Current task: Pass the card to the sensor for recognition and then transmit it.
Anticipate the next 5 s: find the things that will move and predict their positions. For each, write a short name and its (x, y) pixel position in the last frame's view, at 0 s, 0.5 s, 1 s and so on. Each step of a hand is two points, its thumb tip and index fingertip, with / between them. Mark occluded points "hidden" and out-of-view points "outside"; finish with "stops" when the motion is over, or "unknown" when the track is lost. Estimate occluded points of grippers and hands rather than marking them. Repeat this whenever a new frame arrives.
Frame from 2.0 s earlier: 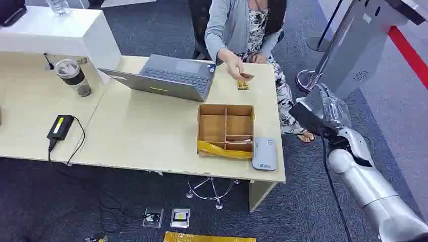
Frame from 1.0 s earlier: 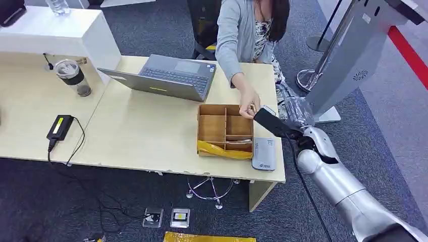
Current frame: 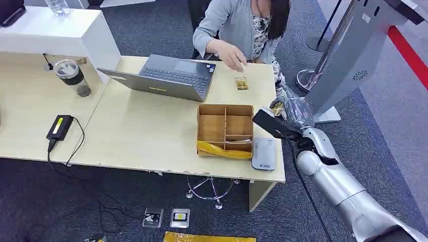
yellow card: (277, 109) (279, 131) (272, 147) (271, 145) (281, 126) (286, 98) (265, 88) (247, 80) (240, 80) (232, 80) (224, 80)
gray laptop: (164, 78) (164, 78) (164, 78) (170, 68) (214, 30) (279, 25) (284, 42) (289, 56) stops
robot hand: (272, 108)/(276, 102) (274, 131)/(276, 124) (266, 146)/(270, 139) (266, 144)/(269, 139) (277, 127)/(279, 122) (282, 99)/(285, 94) (261, 89)/(263, 82) (242, 81)/(244, 72) (236, 83)/(235, 69) (230, 84)/(227, 65) (227, 88)/(223, 61)
human hand on the left: (246, 64)/(243, 71) (209, 52)/(207, 59) (153, 61)/(143, 65) (147, 65)/(139, 66) outside (254, 37)/(250, 47) (258, 39)/(257, 45) (259, 42)/(260, 47) (245, 53)/(244, 59) (231, 64)/(227, 71) (219, 68)/(211, 76)
human hand on the right: (254, 61)/(257, 64) (250, 60)/(253, 63) (213, 60)/(214, 75) (207, 70)/(212, 78) outside (268, 19)/(277, 20) (266, 30)/(274, 31) (265, 39)/(272, 41) stops

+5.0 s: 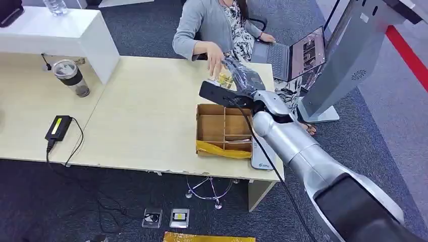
gray laptop: (290, 57) (291, 61) (292, 64) (292, 66) stops
robot hand: (227, 88)/(223, 61) (255, 96)/(254, 78) (281, 109)/(281, 90) (283, 136)/(283, 105) (271, 141)/(271, 112) (263, 142)/(264, 112) (262, 139)/(265, 107) (255, 141)/(258, 111) (249, 141)/(251, 114) (242, 142)/(243, 115) (239, 142)/(241, 115)
human hand on the left: (219, 68)/(211, 76) (257, 52)/(259, 61) (256, 61)/(261, 64) (250, 60)/(254, 64) stops
human hand on the right: (268, 39)/(276, 42) (270, 43)/(278, 45) (272, 45)/(279, 47) (274, 46)/(281, 49) stops

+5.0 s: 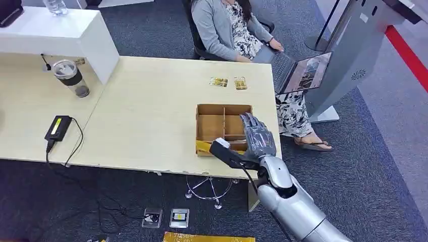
yellow card: (239, 141) (239, 141) (239, 141) (239, 141) (239, 141) (239, 141) (239, 141) (239, 141) (235, 138) (236, 137) (243, 129)
robot hand: (239, 142)/(241, 115) (236, 144)/(237, 118) (235, 146)/(236, 121) (235, 146)/(236, 123) (235, 145)/(237, 123) (235, 145)/(236, 122) (235, 145)/(236, 123) (235, 144)/(235, 124) (235, 142)/(237, 131) (237, 140)/(239, 129) (244, 133)/(247, 121)

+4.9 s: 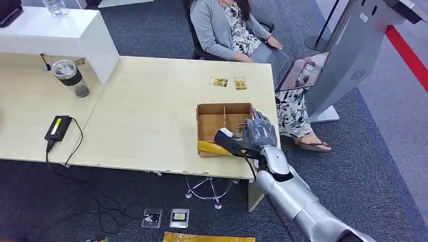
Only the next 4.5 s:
yellow card: (243, 130) (246, 127) (252, 119) (258, 106) (258, 83) (255, 72) (250, 75) (245, 77) (241, 79) (238, 80)
robot hand: (243, 134)/(245, 122) (248, 130)/(251, 118) (253, 123)/(257, 112) (259, 110)/(264, 97) (261, 87)/(265, 74) (259, 76)/(263, 61) (254, 79)/(258, 63) (251, 79)/(254, 59) (247, 79)/(249, 55) (245, 79)/(247, 52)
human hand on the left: (249, 60)/(253, 63) (249, 60)/(254, 63) (248, 60)/(253, 63) (252, 60)/(256, 64) (249, 60)/(254, 67) (244, 63)/(249, 72) (237, 66)/(242, 77) (235, 66)/(237, 76) (233, 66)/(232, 75) (231, 66)/(229, 75)

